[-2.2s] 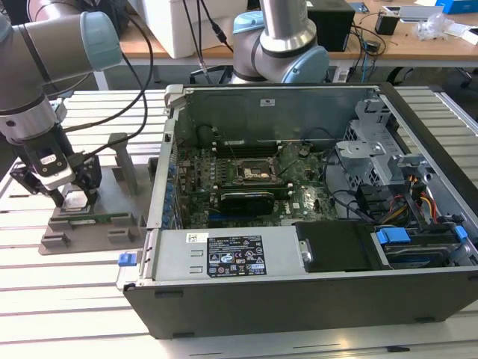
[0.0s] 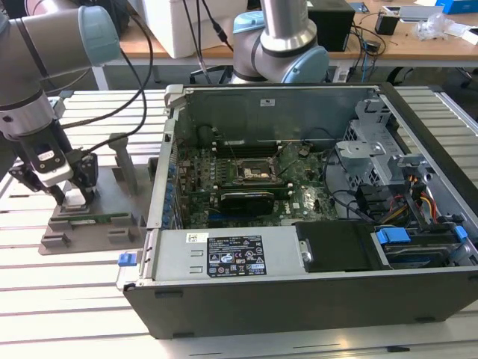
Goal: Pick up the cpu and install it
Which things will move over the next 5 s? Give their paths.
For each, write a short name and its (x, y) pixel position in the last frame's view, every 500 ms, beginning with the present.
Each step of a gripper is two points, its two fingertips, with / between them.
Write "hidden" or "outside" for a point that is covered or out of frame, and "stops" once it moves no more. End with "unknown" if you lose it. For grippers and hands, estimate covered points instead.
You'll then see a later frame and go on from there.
square silver CPU chip: (74, 200) (71, 195) (68, 189) (63, 182) (57, 175) (54, 170) (50, 163) (46, 157) (43, 150) (39, 143) (36, 137)
gripper: (88, 200)/(64, 202) (85, 195)/(60, 197) (83, 192)/(58, 194) (77, 180)/(51, 183) (74, 173)/(47, 176) (71, 168)/(44, 170) (68, 161)/(40, 164) (65, 157)/(37, 159) (62, 151)/(33, 153) (58, 142)/(28, 144) (55, 137)/(25, 140)

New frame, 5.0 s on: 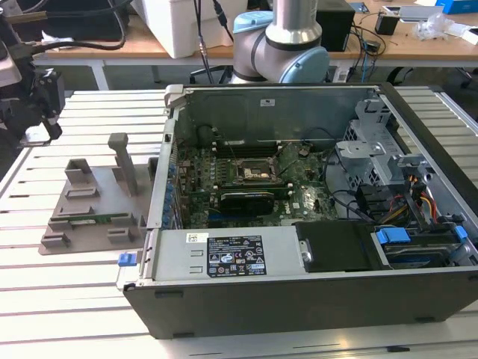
square silver CPU chip: (36, 137) (31, 129) (26, 120) (22, 112) (20, 105) (26, 101) (45, 100) (63, 100) (82, 100) (102, 99) (128, 99)
gripper: (55, 137)/(25, 140) (53, 132)/(22, 134) (48, 123)/(16, 125) (44, 114)/(11, 117) (39, 106)/(6, 108) (41, 104)/(8, 106) (45, 103)/(12, 106) (66, 103)/(34, 106) (90, 102)/(58, 105) (120, 102)/(88, 104) (145, 101)/(114, 103)

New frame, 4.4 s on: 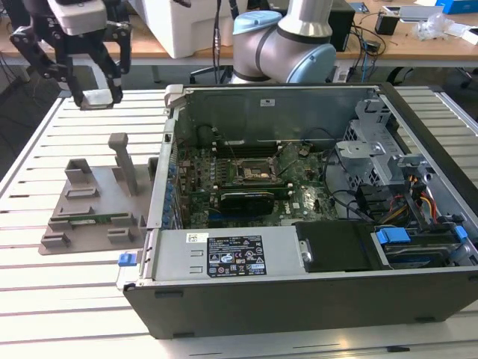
square silver CPU chip: (97, 99) (123, 99) (148, 98) (174, 97) (194, 97) (220, 96) (243, 96) (250, 100) (258, 103) (266, 106) (270, 109)
gripper: (112, 102)/(80, 104) (140, 102)/(108, 104) (167, 101)/(137, 103) (189, 101)/(159, 103) (212, 100)/(182, 102) (231, 100)/(201, 102) (258, 100)/(228, 101) (279, 100)/(250, 101) (284, 103)/(256, 105) (283, 108)/(256, 109) (282, 112)/(255, 113)

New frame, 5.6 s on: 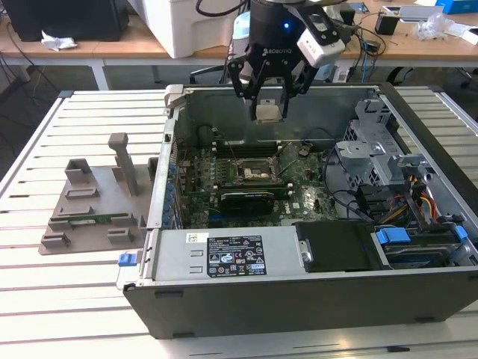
square silver CPU chip: (269, 114) (268, 121) (267, 126) (266, 132) (265, 136) (265, 140) (264, 144) (263, 147) stops
gripper: (280, 116)/(254, 118) (279, 121)/(253, 123) (278, 128)/(253, 130) (277, 134)/(252, 135) (276, 138)/(252, 139) (275, 141)/(252, 143) (274, 146)/(251, 147) (273, 147)/(251, 149) stops

